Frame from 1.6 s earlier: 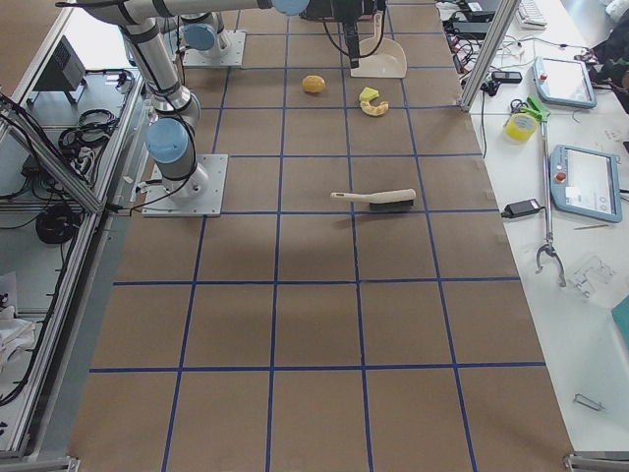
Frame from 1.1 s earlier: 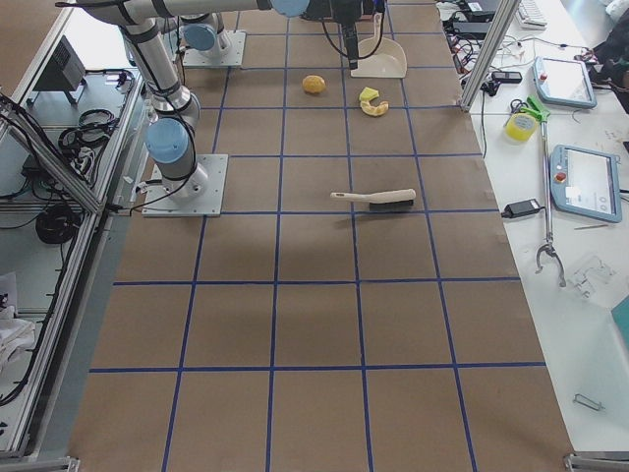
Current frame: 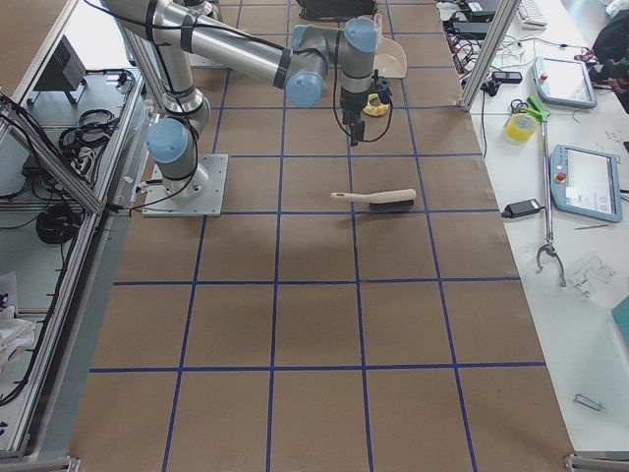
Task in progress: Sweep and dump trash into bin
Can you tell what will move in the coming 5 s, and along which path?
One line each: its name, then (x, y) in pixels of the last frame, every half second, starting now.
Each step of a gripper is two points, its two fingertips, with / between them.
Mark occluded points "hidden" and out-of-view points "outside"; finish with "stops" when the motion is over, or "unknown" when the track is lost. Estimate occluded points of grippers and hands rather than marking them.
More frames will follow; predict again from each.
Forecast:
beige hand brush with black bristles: (380, 199) (380, 199) (380, 199) (380, 199) (380, 199) (380, 199) (380, 198) (381, 188) (380, 168) (376, 146) (372, 125)
robot's left gripper: outside outside outside outside (352, 3)/(372, 5) (362, 12)/(382, 14) (365, 20)/(386, 20) (366, 25)/(386, 24) (369, 28)/(389, 28) (369, 30)/(388, 30) (375, 32)/(382, 32)
robot's right gripper: (346, 123)/(353, 143) (355, 167)/(364, 189) (356, 183)/(364, 203) (347, 189)/(353, 208) (341, 189)/(346, 207) (338, 192)/(341, 206) (339, 196)/(340, 203) (341, 190)/(342, 196) (337, 156)/(337, 162) (326, 123)/(325, 127) (331, 105)/(330, 109)

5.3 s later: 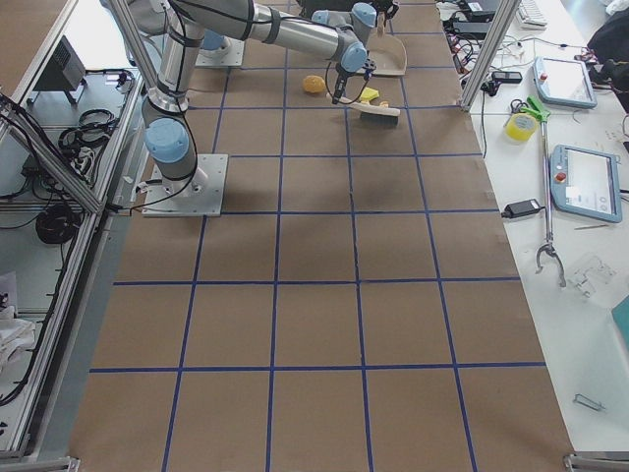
beige hand brush with black bristles: (370, 110) (370, 105) (370, 99) (369, 89) (367, 79) (367, 69) (367, 62) (371, 67) (374, 72) (372, 80) (356, 96)
beige dustpan: (378, 52) (378, 50) (379, 47) (380, 48) (380, 48) (380, 48) (379, 48) (376, 48) (372, 47) (365, 48) (346, 50)
yellow sponge piece: (369, 94) (370, 90) (371, 86) (372, 77) (376, 68) (383, 59) (389, 51) (386, 51) (383, 50) (380, 50) hidden
curved croissant piece: (374, 107) (374, 102) (374, 96) (373, 86) (373, 75) (374, 65) (375, 57) (373, 57) (370, 57) (364, 58) (346, 61)
robot's left gripper: (376, 28)/(383, 28) (378, 23)/(385, 23) (376, 24)/(383, 24) (376, 24)/(383, 24) (376, 25)/(383, 25) (376, 25)/(383, 25) (376, 25)/(383, 25) (376, 25)/(383, 25) (375, 21)/(382, 22) (361, 24)/(368, 24) (346, 21)/(353, 22)
robot's right gripper: (335, 100)/(334, 104) (337, 94)/(336, 98) (336, 88)/(335, 92) (335, 78)/(334, 82) (335, 70)/(333, 74) (336, 58)/(335, 62) (336, 51)/(335, 56) (338, 50)/(336, 55) (343, 58)/(343, 62) (334, 76)/(334, 81) (320, 88)/(320, 93)

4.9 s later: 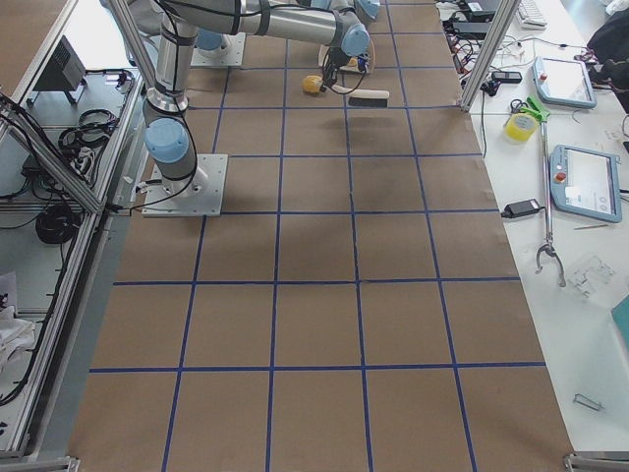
beige hand brush with black bristles: (358, 95) (348, 99) (337, 98) (326, 95) (318, 91) (321, 84) (323, 76) (326, 72) stops
beige dustpan: (347, 50) (338, 49) (332, 50) (329, 51) (327, 52) (328, 52) (330, 52) (331, 52) stops
orange potato-shaped lump: (313, 85) (313, 85) (313, 84) (313, 84) (314, 82) (315, 73) (317, 65) (319, 61) stops
curved croissant piece: (347, 61) (338, 62) (332, 63) (329, 64) (327, 65) (329, 64) (331, 64) stops
robot's left gripper: (347, 21)/(354, 22) (335, 20)/(342, 21) (323, 26)/(331, 26) (320, 28)/(327, 29) (321, 27)/(328, 27) (321, 28)/(328, 28) (323, 27)/(329, 27) stops
robot's right gripper: (321, 87)/(321, 92) (310, 92)/(309, 96) (297, 91)/(296, 94) (286, 86)/(284, 89) (284, 80)/(282, 83) (288, 72)/(286, 75) (292, 65)/(290, 69) (296, 60)/(294, 64) (297, 57)/(296, 61) (296, 64)/(296, 68) (294, 67)/(294, 71)

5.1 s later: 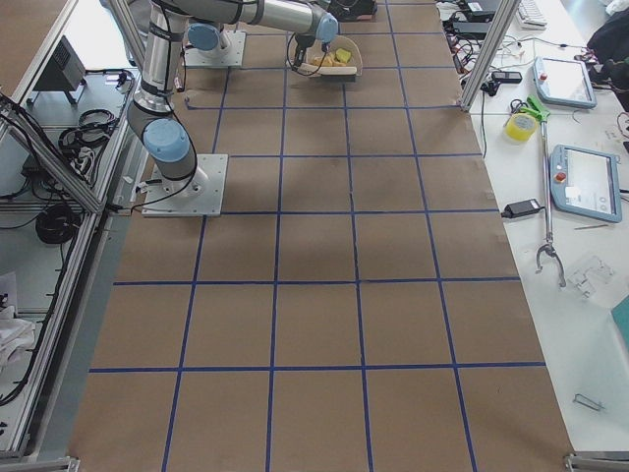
beige hand brush with black bristles: (328, 71) (327, 70) (338, 81) (350, 93) (362, 108) (371, 138) (380, 168) (388, 194) (387, 199) stops
beige dustpan: (335, 53) (339, 56) (343, 51) (348, 46) (351, 40) (346, 26) (341, 12) (337, 0) hidden hidden hidden
yellow sponge piece: (343, 55) (349, 58) (353, 54) (357, 50) (360, 46) hidden hidden hidden hidden hidden hidden
robot's left gripper: (327, 28)/(334, 28) (330, 29)/(337, 29) (331, 30)/(338, 30) (332, 32)/(339, 31) (339, 21)/(346, 21) (346, 2)/(353, 2) outside outside outside outside outside
robot's right gripper: (294, 67)/(293, 71) (294, 63)/(293, 68) (299, 71)/(299, 75) (307, 83)/(308, 87) (323, 102)/(324, 106) (339, 134)/(339, 139) (347, 176)/(348, 182) (344, 195)/(345, 202) (343, 199)/(343, 205) (350, 198)/(352, 210) (357, 181)/(361, 204)

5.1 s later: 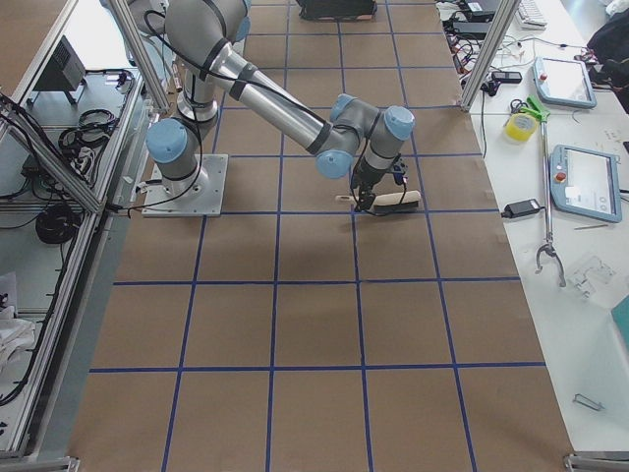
robot's right gripper: (357, 178)/(361, 200) (355, 122)/(361, 143) (346, 60)/(352, 78) (336, 32)/(342, 51) (335, 27)/(341, 47) (333, 26)/(340, 46) (333, 26)/(339, 46) (333, 26)/(340, 46) (335, 29)/(339, 49) (329, 37)/(332, 56) (328, 38)/(331, 56)

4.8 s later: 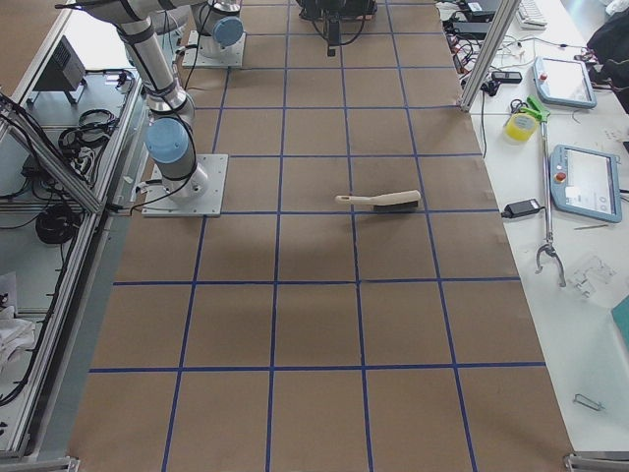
beige dustpan: hidden hidden hidden hidden (371, 17) (372, 25) (373, 39) (374, 51) stops
robot's left gripper: outside outside outside outside outside (373, 8)/(380, 8) (371, 22)/(378, 22) (370, 29)/(377, 29) stops

